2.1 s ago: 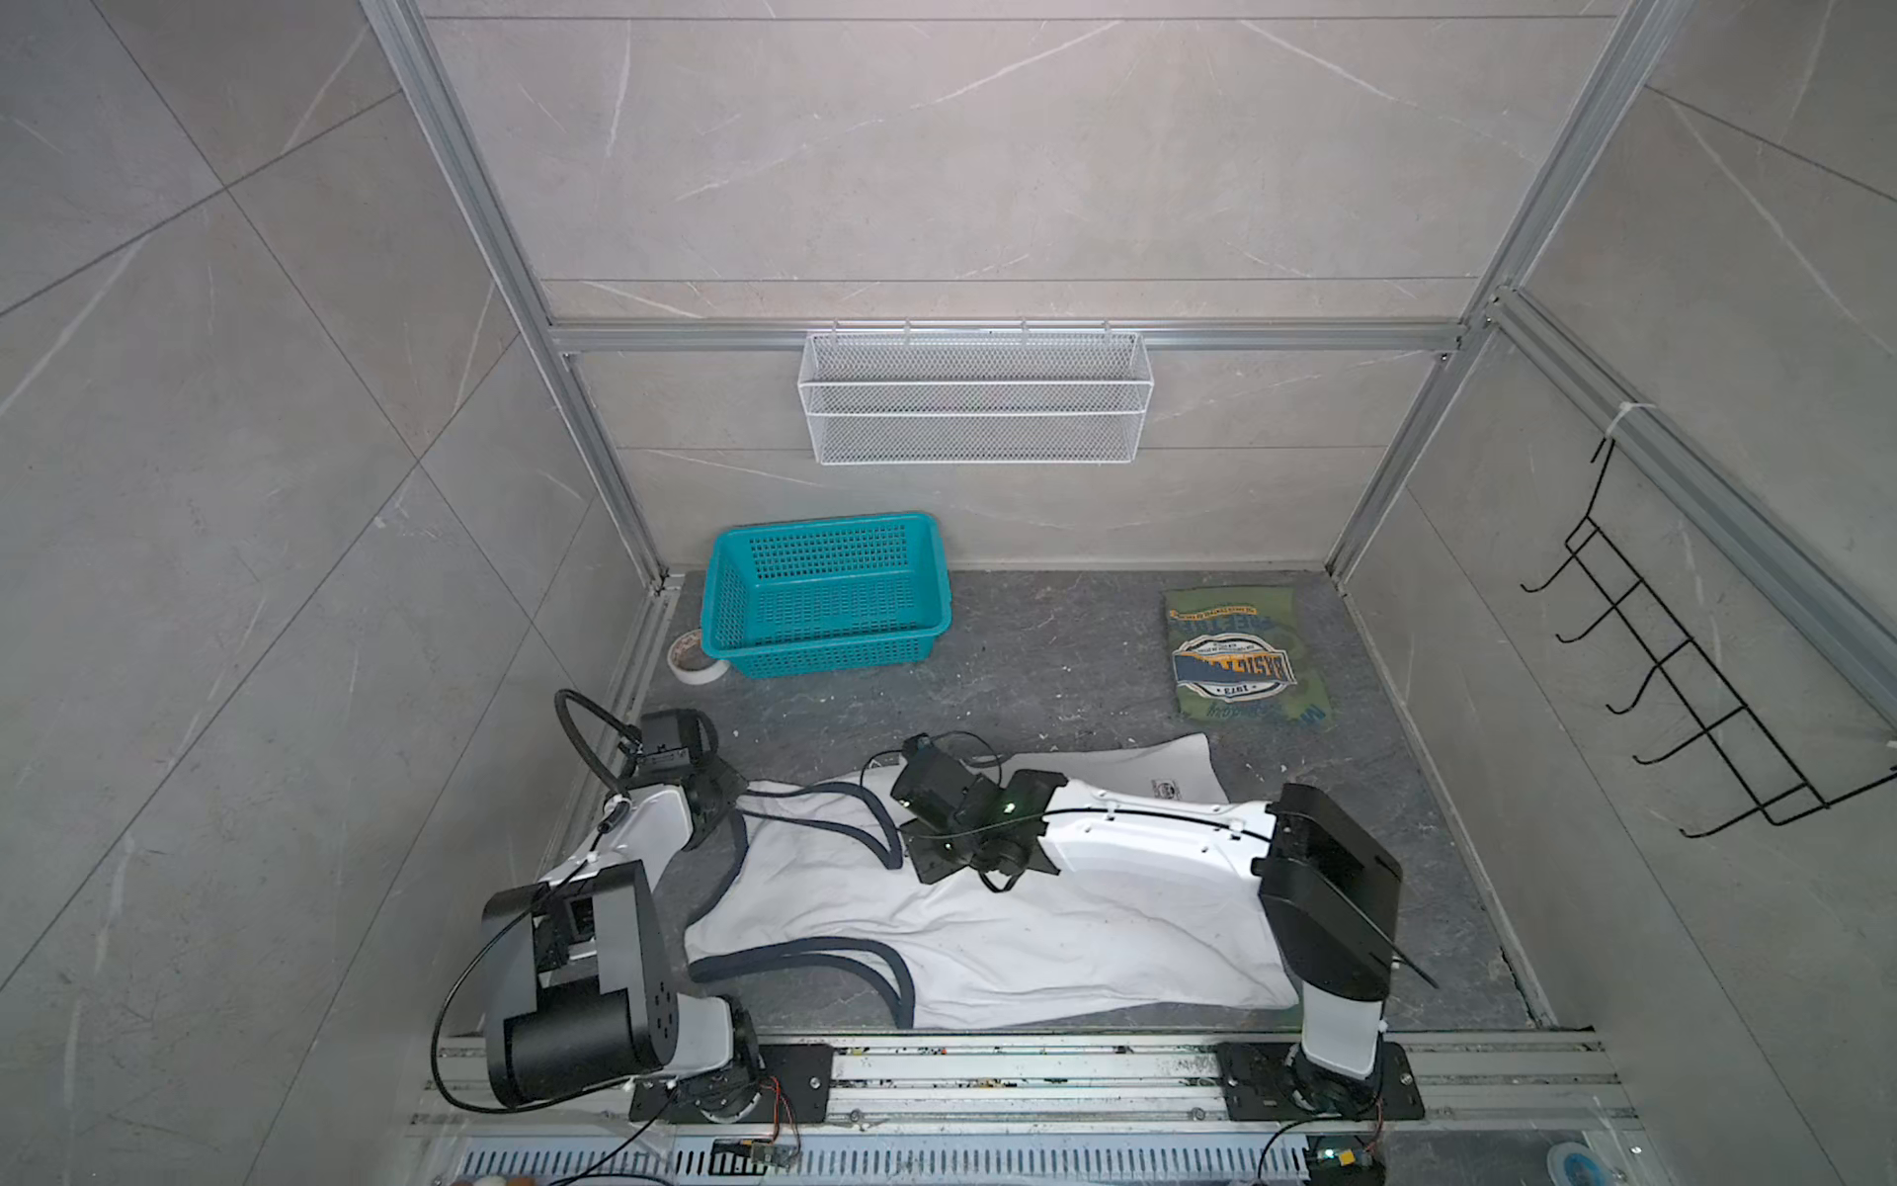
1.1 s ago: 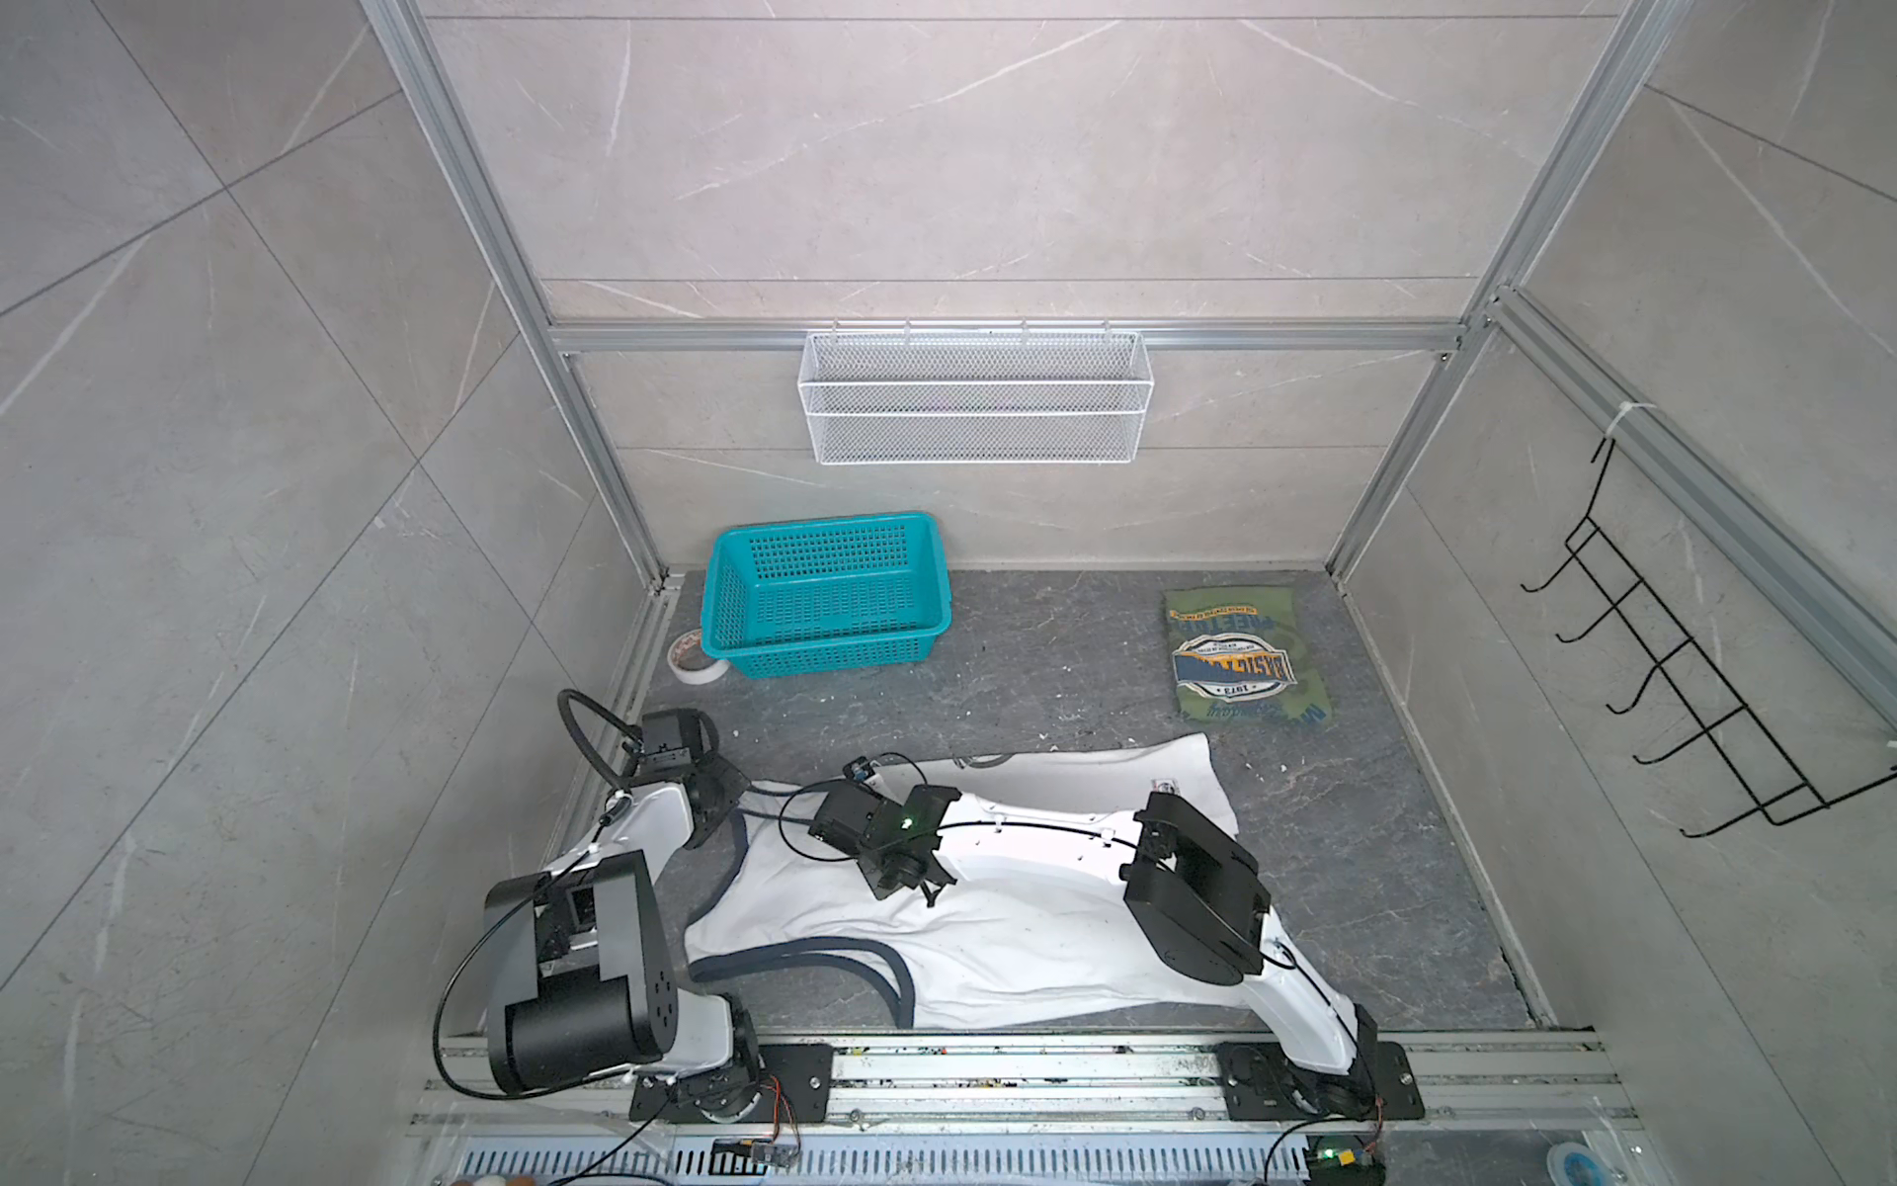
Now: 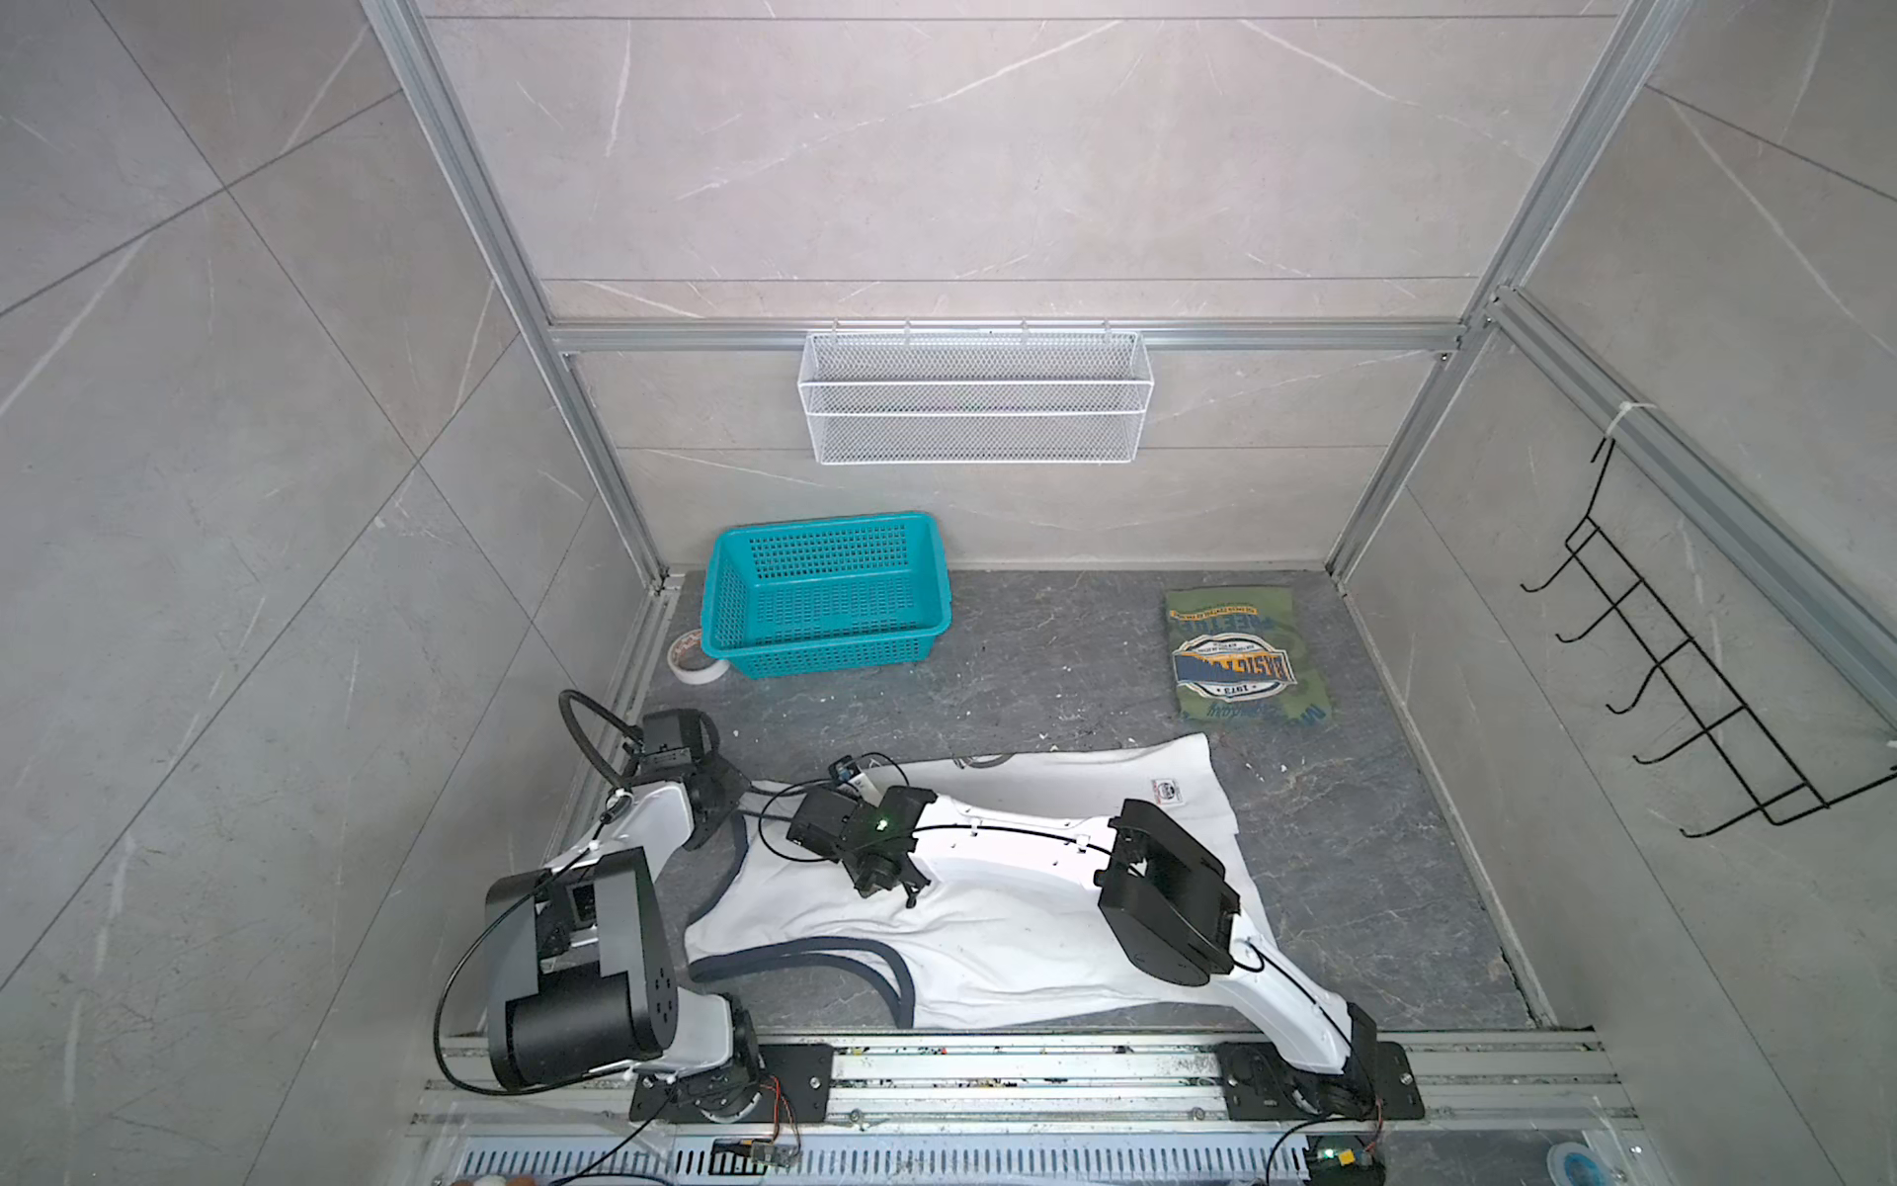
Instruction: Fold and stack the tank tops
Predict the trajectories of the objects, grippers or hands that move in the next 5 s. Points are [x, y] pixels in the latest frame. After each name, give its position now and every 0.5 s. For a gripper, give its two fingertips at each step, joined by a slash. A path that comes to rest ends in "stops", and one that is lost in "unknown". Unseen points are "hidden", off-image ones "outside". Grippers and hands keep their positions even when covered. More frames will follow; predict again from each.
white tank top with navy trim: [993, 892] [993, 892] [993, 892] [993, 892] [993, 892] [990, 886] [971, 840] [960, 827] stops
robot's left gripper: [721, 798]/[721, 798] [721, 798]/[721, 798] [719, 793]/[719, 793] [703, 801]/[715, 787] [793, 752]/[830, 729] [885, 816]/[917, 805] [857, 757]/[885, 744] [851, 742]/[898, 727] [840, 911]/[886, 902] [861, 932]/[895, 925] [864, 935]/[892, 930]
robot's right gripper: [880, 847]/[900, 835] [899, 838]/[902, 836] [913, 837]/[915, 836] [894, 879]/[921, 861] [1069, 786]/[1112, 785] [1100, 814]/[1143, 822] [1065, 769]/[1105, 778] [1092, 760]/[1140, 768] [1173, 880]/[1224, 896] [1198, 916]/[1248, 940] [1199, 924]/[1244, 945]

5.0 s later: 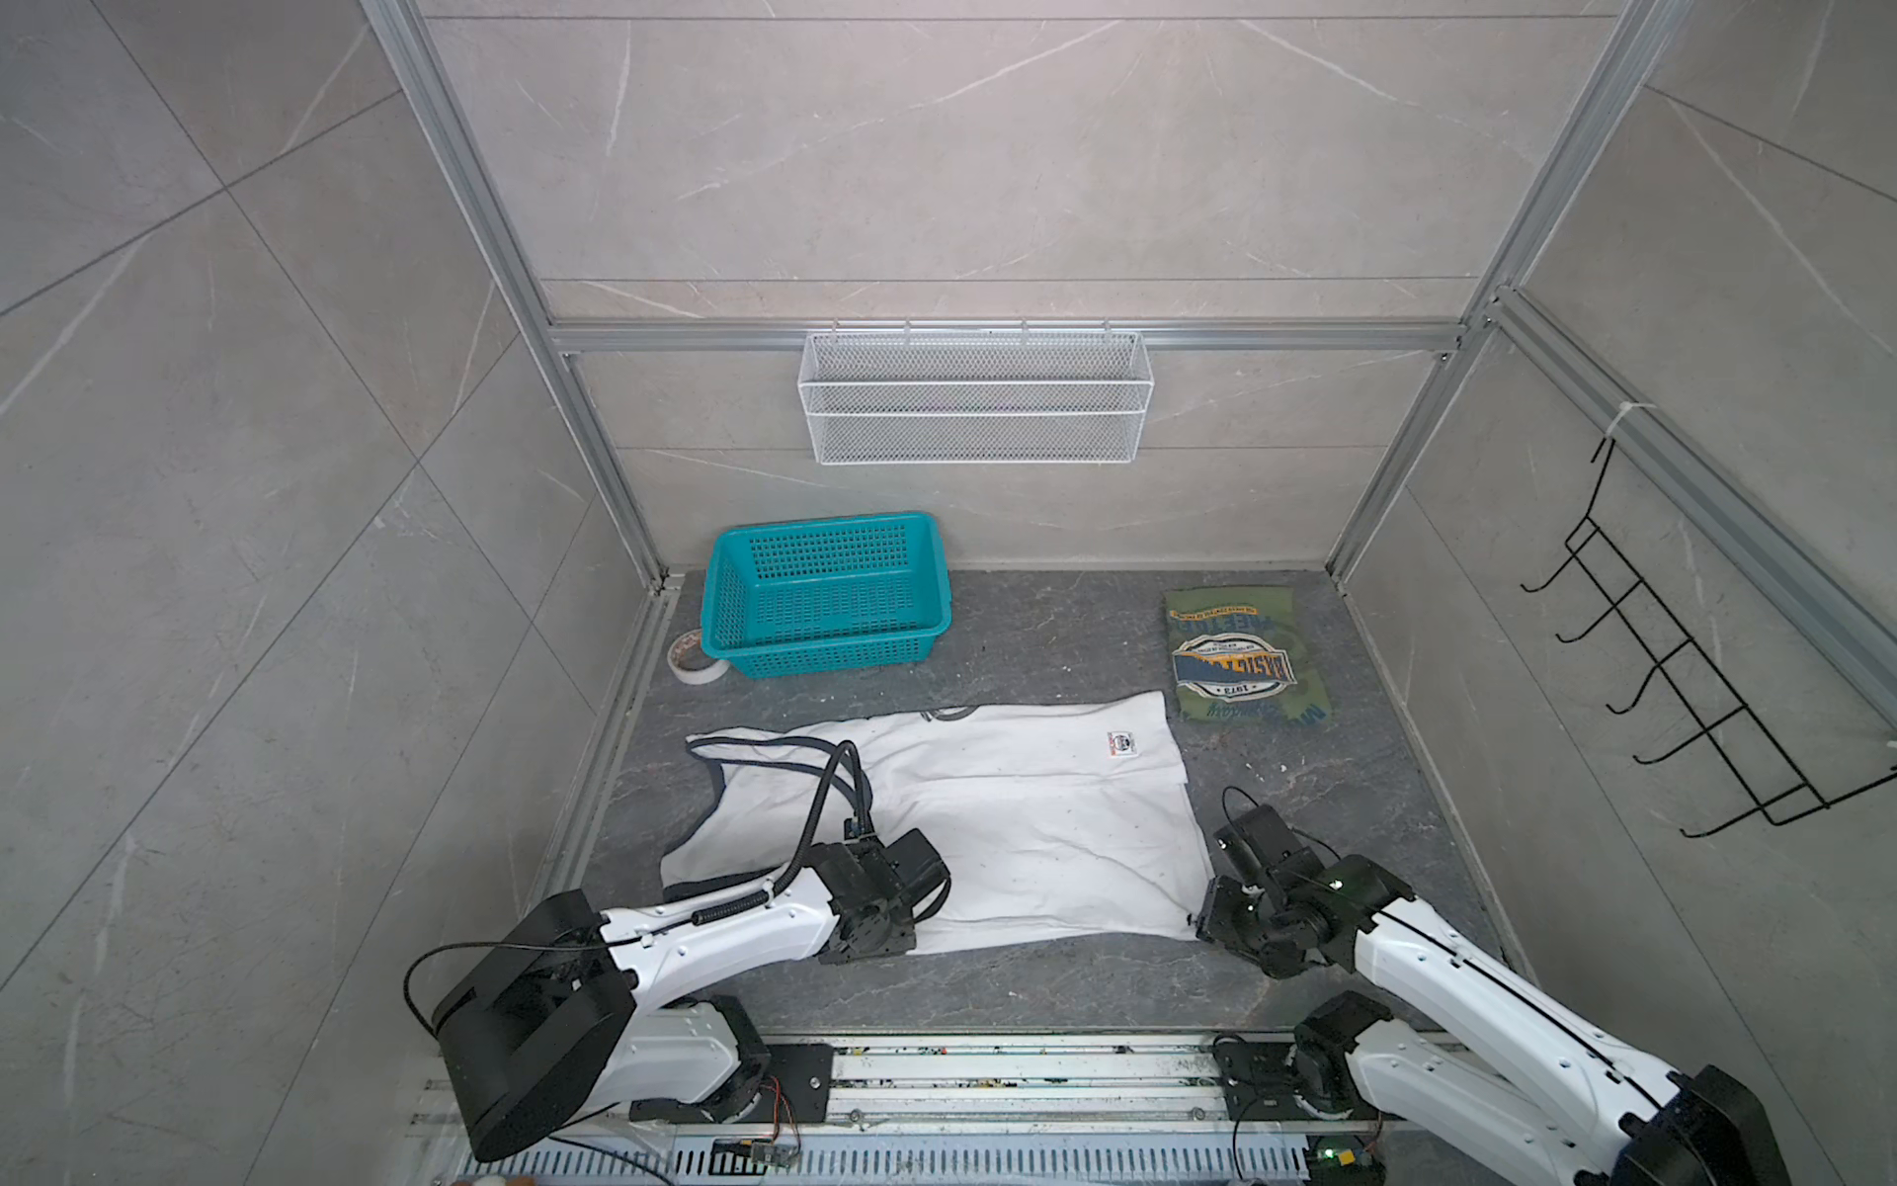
white tank top with navy trim: [960, 827] [960, 827] [957, 821] [951, 795] [948, 785] [948, 783] [948, 783] [966, 783] [981, 789] stops
robot's left gripper: [864, 935]/[891, 930] [878, 928]/[886, 927] [879, 904]/[882, 903] [876, 796]/[878, 795] [879, 749]/[882, 748] [868, 742]/[895, 733] [920, 748]/[954, 742] [946, 800]/[979, 797] [900, 823]/[943, 817] [714, 902]/[751, 871] [726, 894]/[751, 873]
robot's right gripper: [1199, 924]/[1243, 945] [1209, 927]/[1220, 932] [1216, 901]/[1217, 902] [1203, 783]/[1205, 784] [1175, 734]/[1177, 735] [1155, 718]/[1193, 731] [1079, 752]/[1119, 757] [1123, 775]/[1160, 791] [1169, 796]/[1207, 816] stops

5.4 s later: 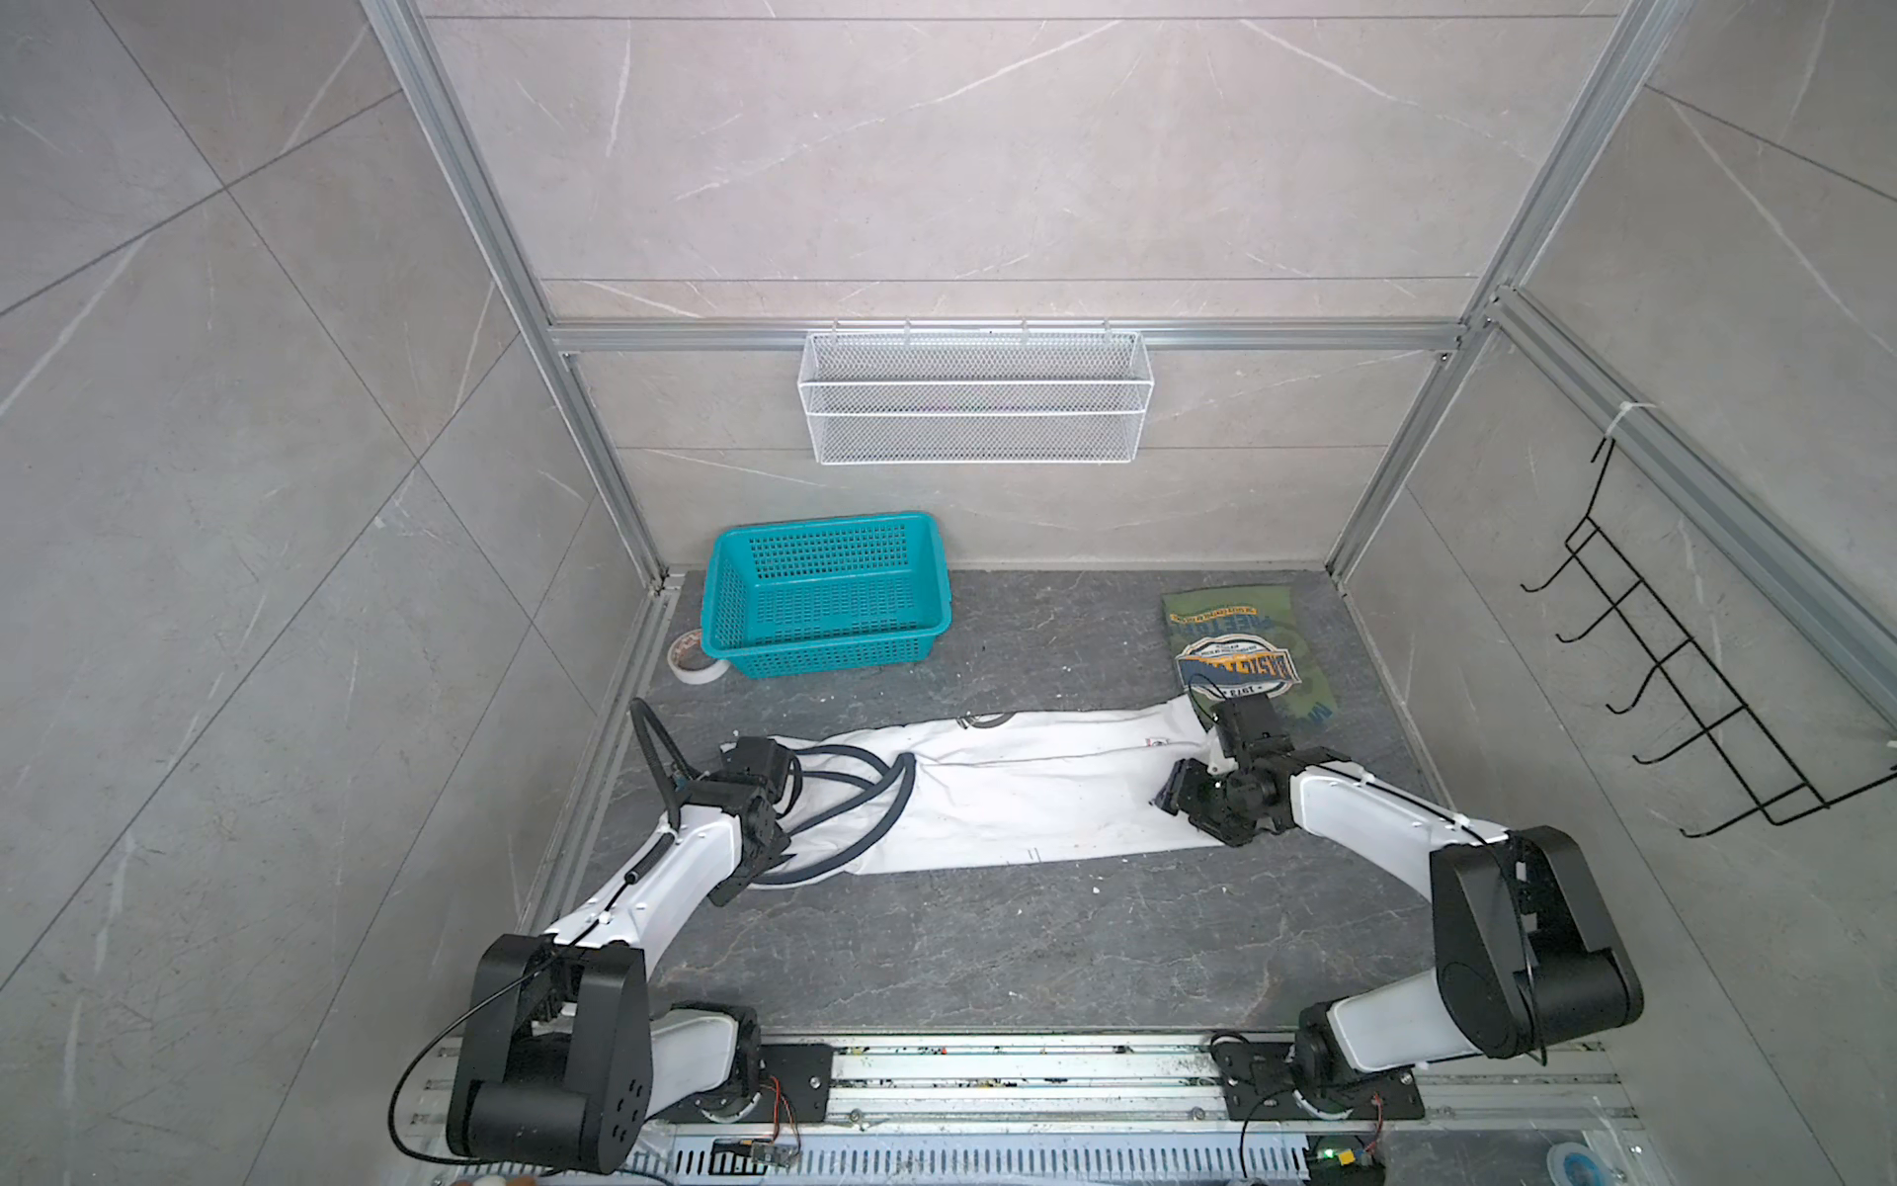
white tank top with navy trim: [981, 789] [981, 789] [981, 789] [981, 789] [991, 789] [1040, 792] [1135, 774] [1144, 783] [1157, 784] [1170, 786] [1127, 802]
robot's left gripper: [734, 867]/[736, 866] [718, 838]/[723, 833] [676, 836]/[722, 787] [808, 797]/[867, 767] [896, 816]/[950, 803] [987, 796]/[1043, 799] [1088, 752]/[1140, 770] [1064, 741]/[1119, 755] [1001, 729]/[1052, 727] [1009, 693]/[1058, 693] [993, 652]/[1040, 657]
robot's right gripper: [1157, 801]/[1196, 821] [1165, 801]/[1204, 821] [1176, 778]/[1217, 796] [1165, 765]/[1207, 781] [1131, 789]/[1173, 801] [1137, 859]/[1183, 869] [1144, 930]/[1192, 942] [1197, 842]/[1250, 859] [1198, 841]/[1271, 874] [1163, 856]/[1236, 880] [1040, 899]/[1111, 904]

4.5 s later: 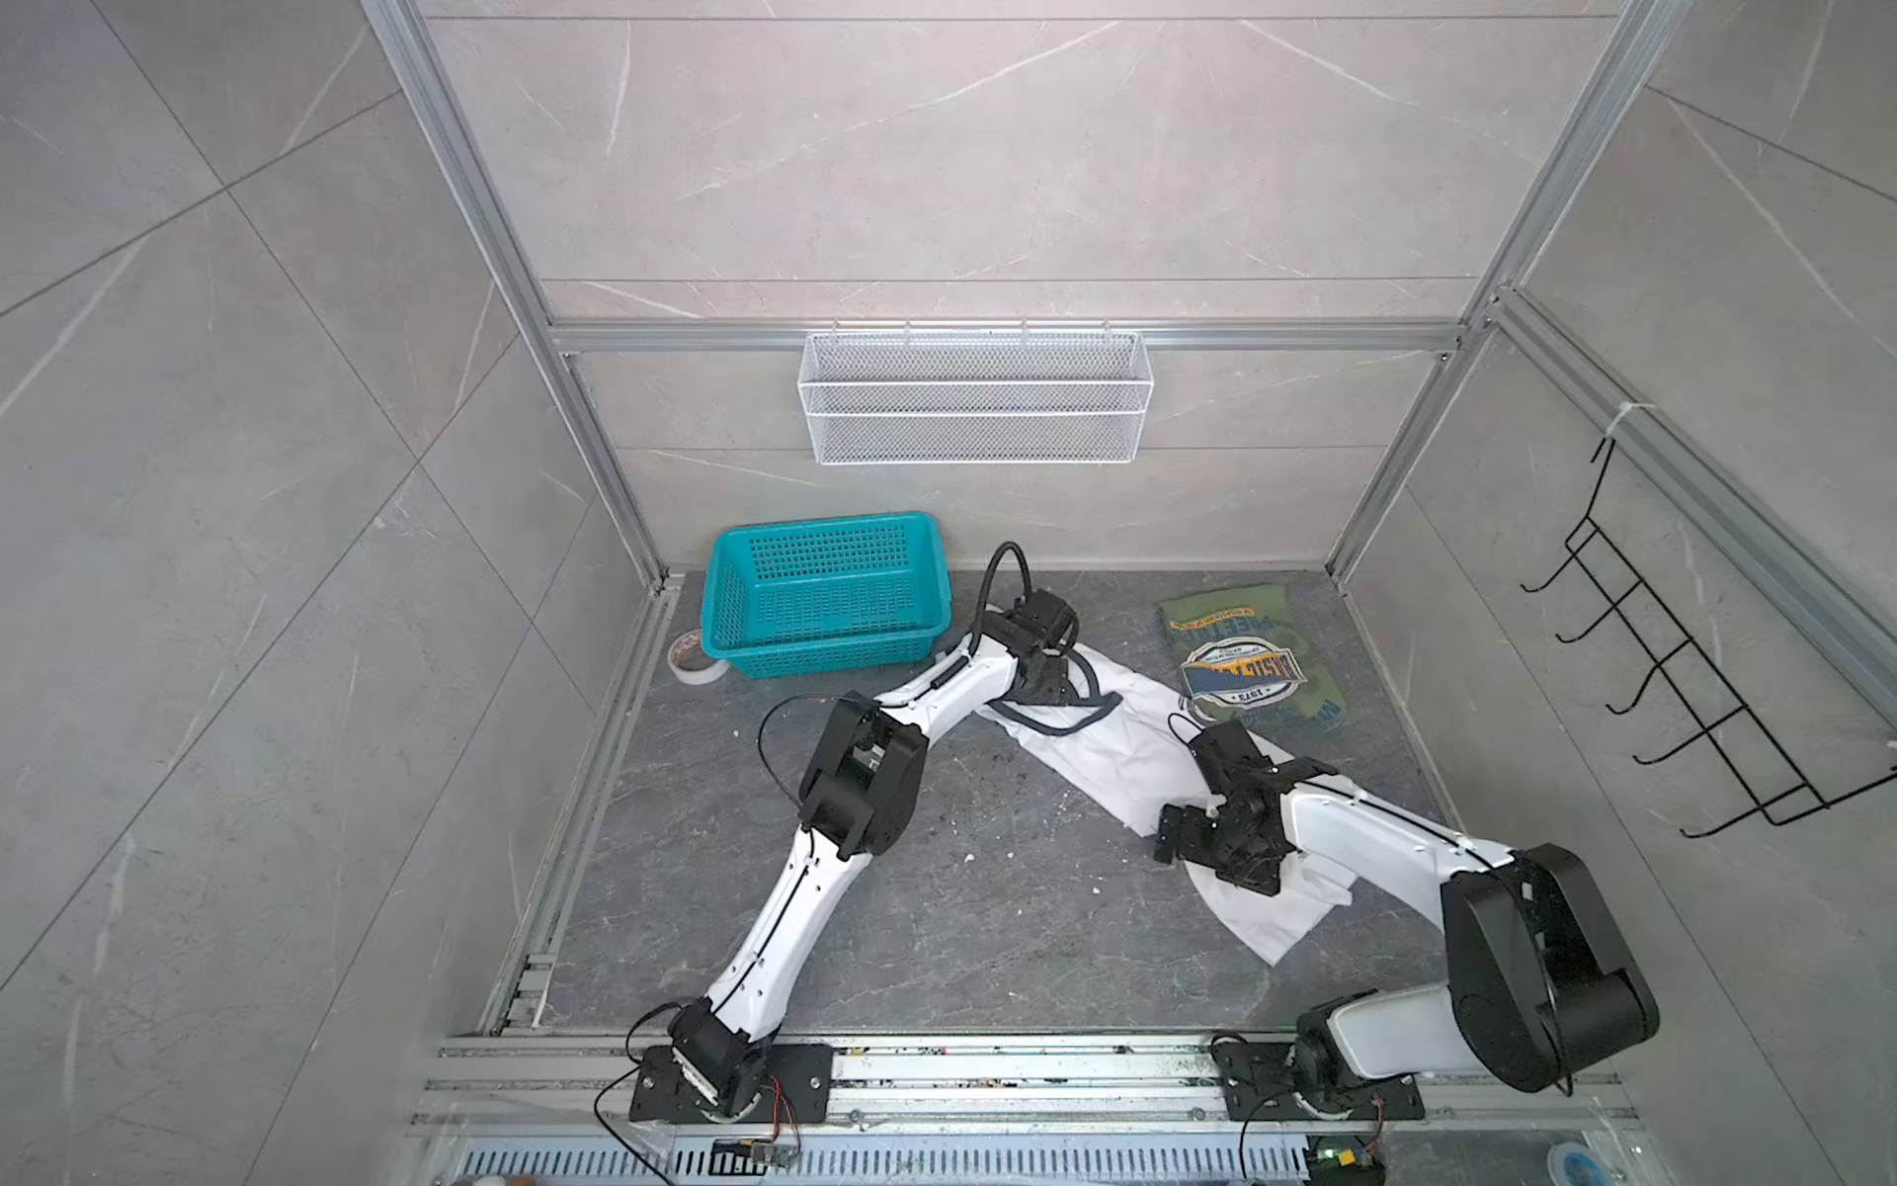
white tank top with navy trim: [1171, 786] [1124, 803] [1082, 818] [1081, 815] [1076, 810] [1067, 804] [1067, 804] [1067, 804] [1066, 804] [1063, 799] [1055, 736]
robot's left gripper: [1008, 690]/[1056, 690] [994, 650]/[1041, 655] [992, 648]/[1043, 655] [1018, 709]/[1070, 712] [1011, 689]/[1059, 692] [1009, 683]/[1063, 689] [960, 751]/[1026, 752] [952, 968]/[1009, 968] [988, 995]/[1024, 993] [1017, 988]/[1019, 988] [1017, 821]/[1017, 821]
robot's right gripper: [1158, 857]/[1230, 880] [1027, 904]/[1098, 907] [1052, 881]/[1128, 884] [1104, 916]/[1183, 920] [1065, 965]/[1142, 956] [1063, 926]/[1141, 929] [1150, 909]/[1222, 932] [1152, 968]/[1197, 985] [1149, 981]/[1171, 989] [1149, 989]/[1151, 989] [1128, 842]/[1130, 843]

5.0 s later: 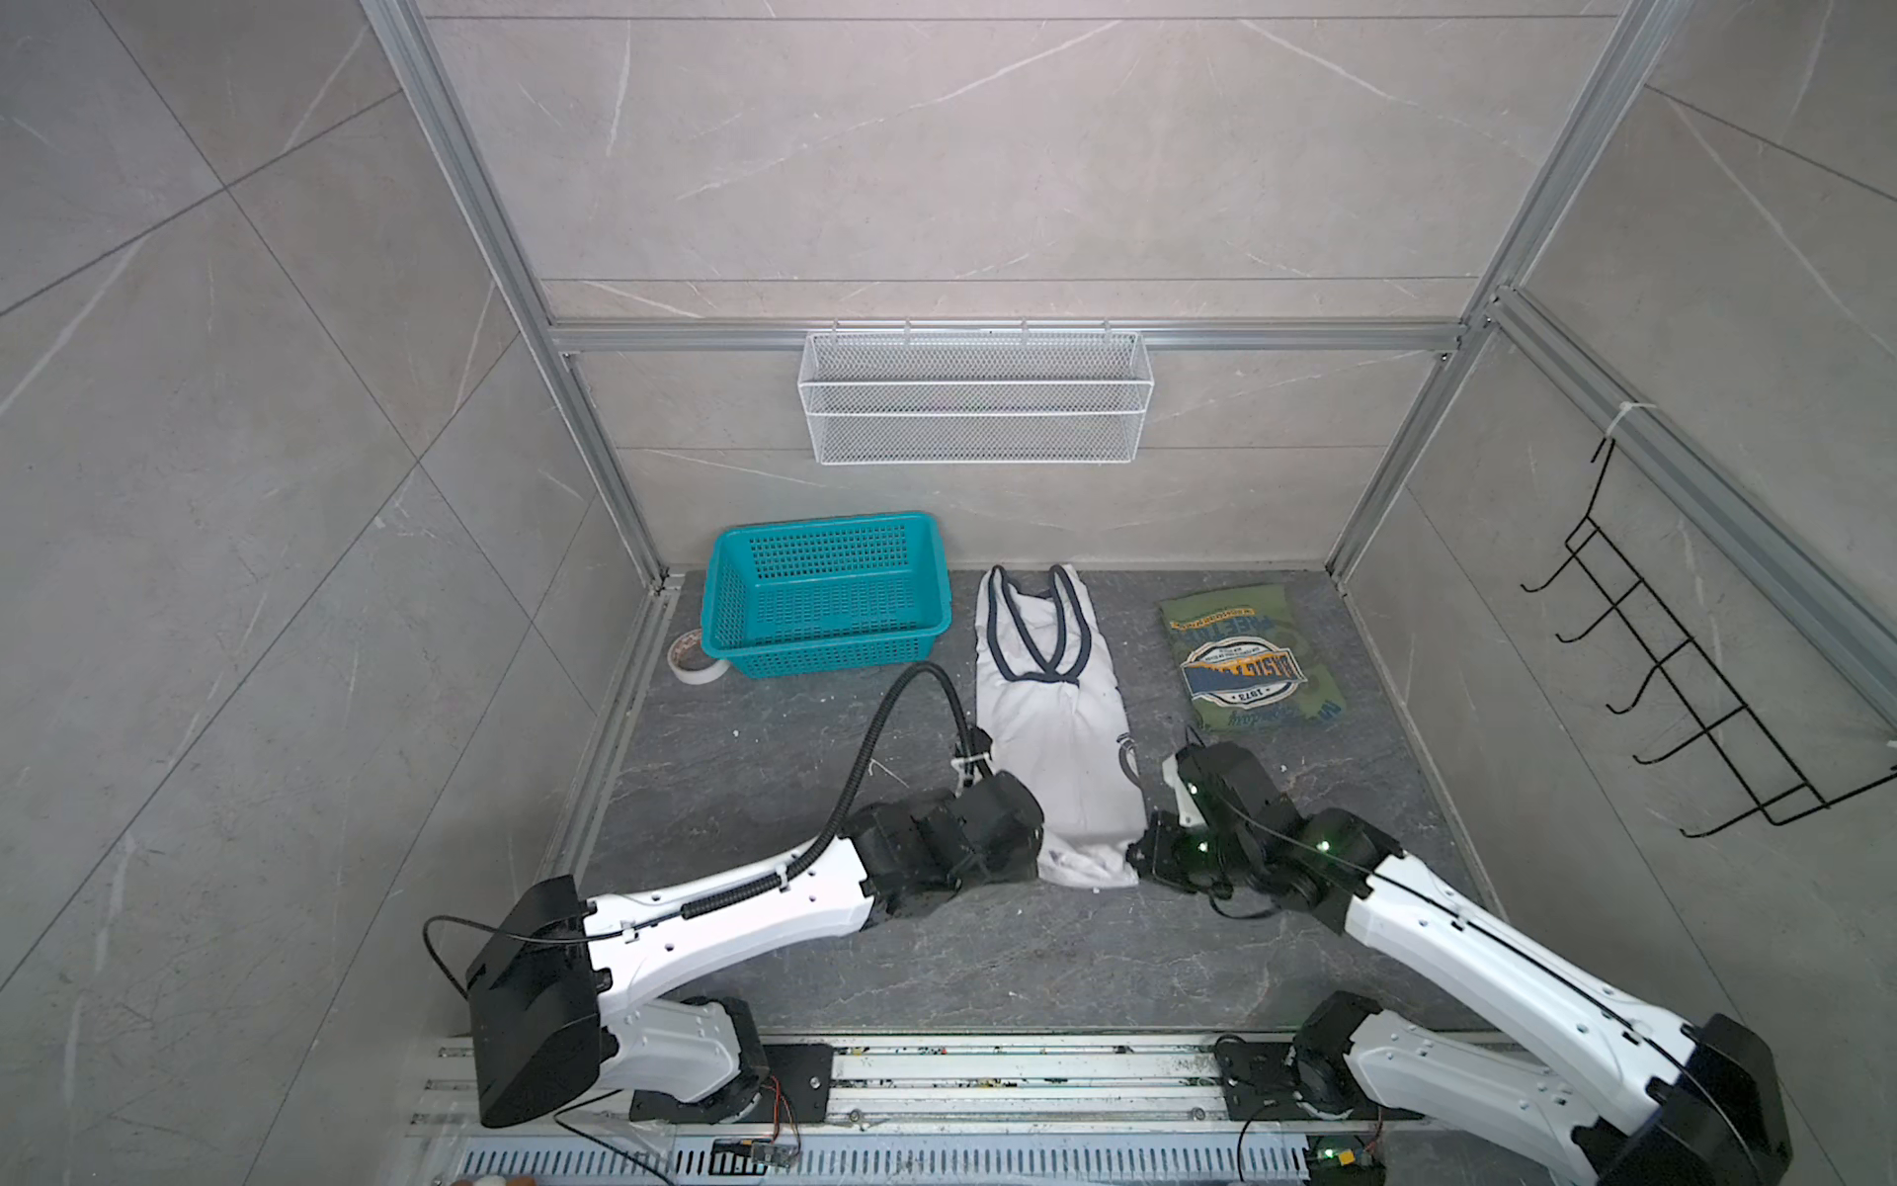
white tank top with navy trim: [1055, 738] [1058, 709] [1055, 691] [1052, 685] [1050, 685] [1049, 685] [1049, 685] [1049, 691] [1049, 715] [1052, 777] [1046, 747]
robot's left gripper: [1021, 835]/[1022, 835] [1020, 699]/[1020, 699] [1004, 671]/[1005, 671] [986, 665]/[1021, 654] [955, 743]/[1004, 736] [960, 794]/[995, 785] [980, 789]/[1004, 781] [997, 784]/[999, 784] [997, 812]/[998, 812] [1003, 864]/[1004, 864] [984, 758]/[985, 758]
robot's right gripper: [1130, 857]/[1132, 857] [1114, 723]/[1116, 723] [1101, 683]/[1103, 684] [1085, 661]/[1124, 678] [1117, 753]/[1160, 771] [1119, 790]/[1152, 813] [1113, 777]/[1133, 793] [1122, 792]/[1125, 794] [1142, 811]/[1143, 811] [1166, 832]/[1167, 833] [1147, 742]/[1148, 743]

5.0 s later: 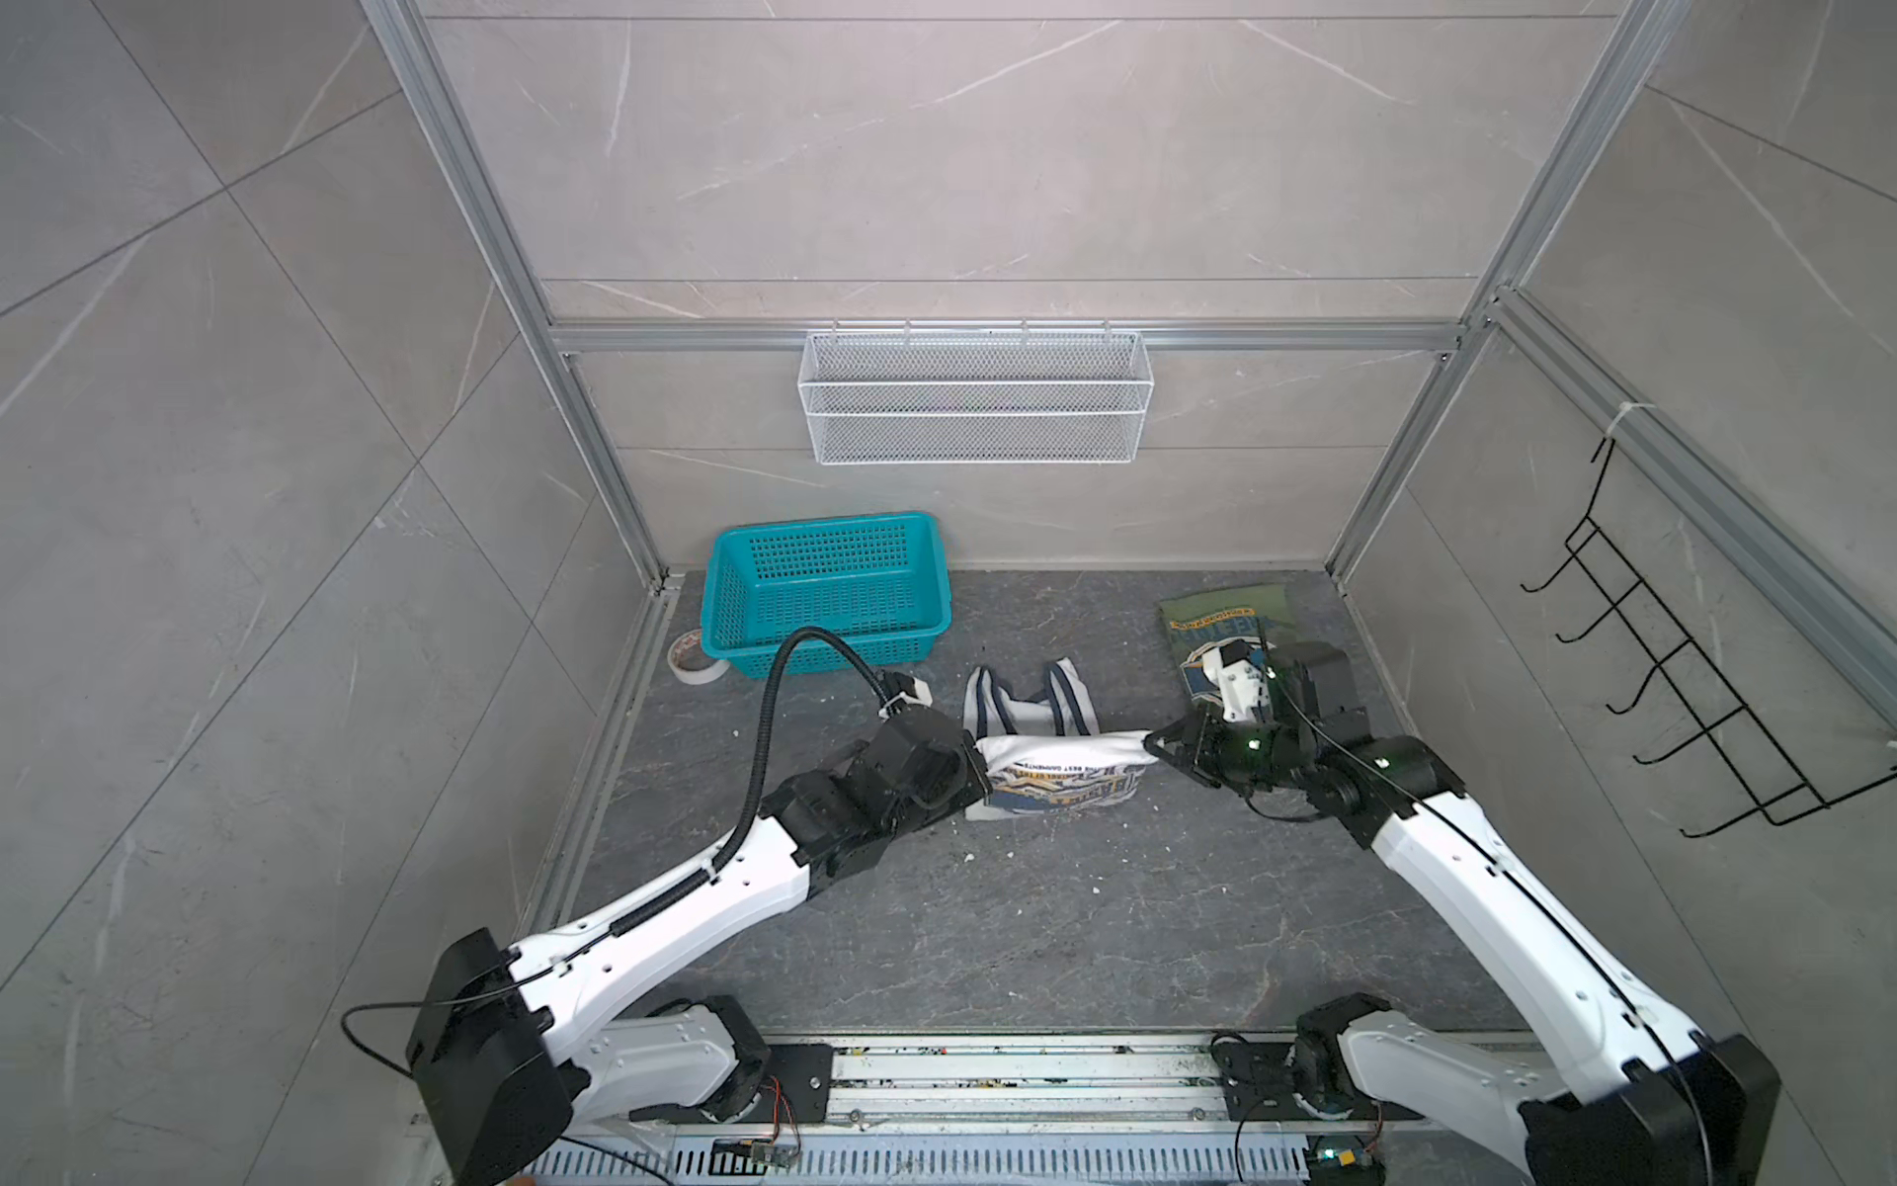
white tank top with navy trim: [1046, 747] [1036, 729] [1030, 717] [1029, 715] [1029, 715] [1023, 706] [1023, 706] [1023, 703] [1025, 705] [1046, 704] [1106, 682]
robot's left gripper: [984, 759]/[985, 758] [969, 669]/[970, 669] [959, 642]/[975, 627] [971, 639]/[1004, 621] [996, 671]/[1024, 660] [991, 656]/[1032, 642] [953, 646]/[1009, 630] [928, 716]/[978, 698] [963, 714]/[999, 697] [1006, 719]/[1016, 715] [1075, 683]/[1079, 682]
robot's right gripper: [1147, 742]/[1148, 743] [1110, 665]/[1111, 666] [1084, 625]/[1103, 637] [1074, 635]/[1103, 648] [1042, 659]/[1065, 667] [1047, 643]/[1083, 654] [1079, 651]/[1130, 672] [1069, 703]/[1113, 729] [1052, 703]/[1082, 722] [1075, 719]/[1084, 724] [1139, 676]/[1144, 678]

